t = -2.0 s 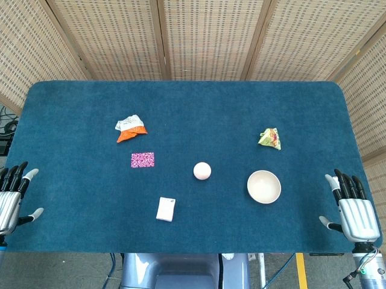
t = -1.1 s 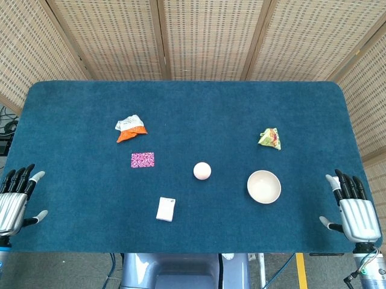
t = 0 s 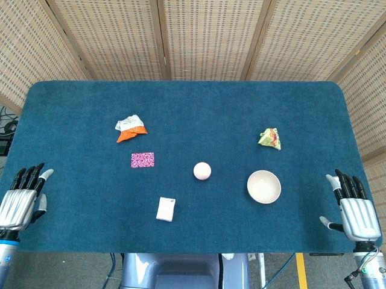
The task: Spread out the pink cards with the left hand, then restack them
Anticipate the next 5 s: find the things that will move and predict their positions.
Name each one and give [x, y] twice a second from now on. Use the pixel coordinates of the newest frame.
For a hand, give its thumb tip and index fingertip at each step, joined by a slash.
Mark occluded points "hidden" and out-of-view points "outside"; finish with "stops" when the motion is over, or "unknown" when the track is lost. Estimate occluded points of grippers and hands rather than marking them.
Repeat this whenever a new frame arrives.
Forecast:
pink patterned card: [143, 160] [143, 160] [143, 160] [143, 160] [143, 160] [140, 160] [133, 160] [118, 161] [102, 163] [99, 163] [99, 163]
left robot hand: [44, 195]/[52, 170] [76, 180]/[88, 158] [109, 179]/[120, 160] [126, 182]/[134, 164] [137, 179]/[144, 163] [139, 179]/[145, 163] [131, 180]/[138, 163] [116, 181]/[122, 163] [101, 182]/[108, 164] [117, 177]/[126, 155] [129, 175]/[137, 155]

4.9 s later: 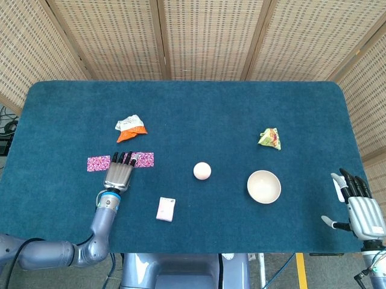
pink patterned card: [132, 160] [132, 160] [132, 162] [130, 169] [128, 178] [125, 181] stops
left robot hand: [129, 175]/[138, 155] [128, 175]/[134, 155] [128, 179]/[134, 159] [125, 185]/[132, 166] [122, 192]/[130, 171] [122, 184]/[128, 152] [127, 173]/[131, 141] [133, 170]/[136, 144] [136, 169]/[139, 144] [139, 169]/[141, 147] [141, 170]/[143, 149]

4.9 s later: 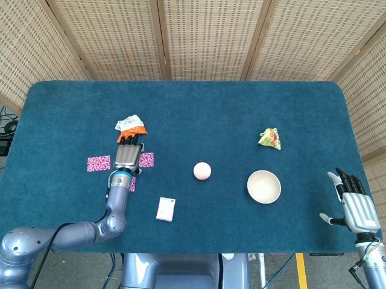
pink patterned card: [142, 160] [142, 160] [142, 160] [142, 160] [142, 160] [142, 160] [142, 160] [142, 160] [142, 159] [137, 157] [122, 156]
left robot hand: [141, 170]/[143, 149] [141, 169]/[142, 148] [141, 169]/[142, 148] [141, 169]/[142, 148] [141, 169]/[142, 149] [141, 169]/[140, 151] [140, 168]/[139, 151] [140, 168]/[139, 151] [139, 167]/[138, 151] [134, 165]/[133, 149] [118, 163]/[117, 148]

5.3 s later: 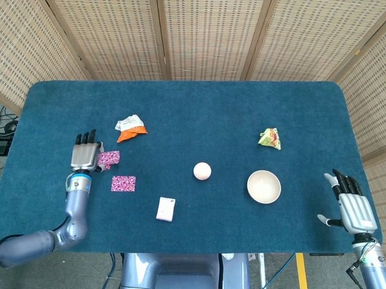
pink patterned card: [108, 158] [89, 163] [92, 163] stops
left robot hand: [104, 166]/[103, 151] [85, 170]/[83, 156] [86, 170]/[84, 151] [90, 170]/[89, 150] [110, 180]/[112, 160] [121, 199]/[125, 178] [116, 195]/[118, 174] [114, 191]/[113, 172] [119, 191]/[118, 172] [122, 191]/[121, 172] [125, 191]/[125, 173]

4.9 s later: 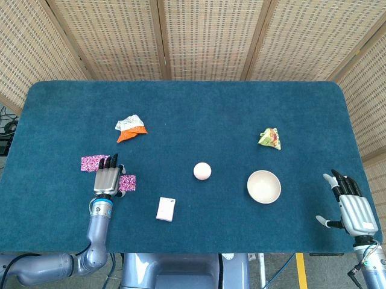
pink patterned card: [124, 183] [124, 183] [124, 183] [124, 183] [124, 183] [124, 182] [120, 179] [113, 172] [100, 163] [91, 158] [91, 161]
left robot hand: [125, 191]/[125, 173] [125, 191]/[125, 174] [125, 191]/[125, 174] [125, 191]/[125, 175] [125, 191]/[124, 175] [124, 190]/[124, 174] [121, 187]/[120, 170] [113, 180]/[112, 164] [100, 172]/[98, 155] [92, 167]/[89, 151] [92, 169]/[89, 153]

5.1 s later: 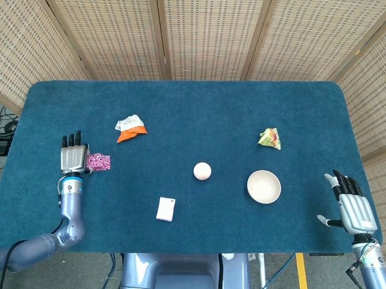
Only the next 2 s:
left robot hand: [92, 170]/[89, 154] [92, 169]/[90, 145] [96, 173]/[93, 146] [92, 188]/[89, 153] [81, 205]/[80, 165]

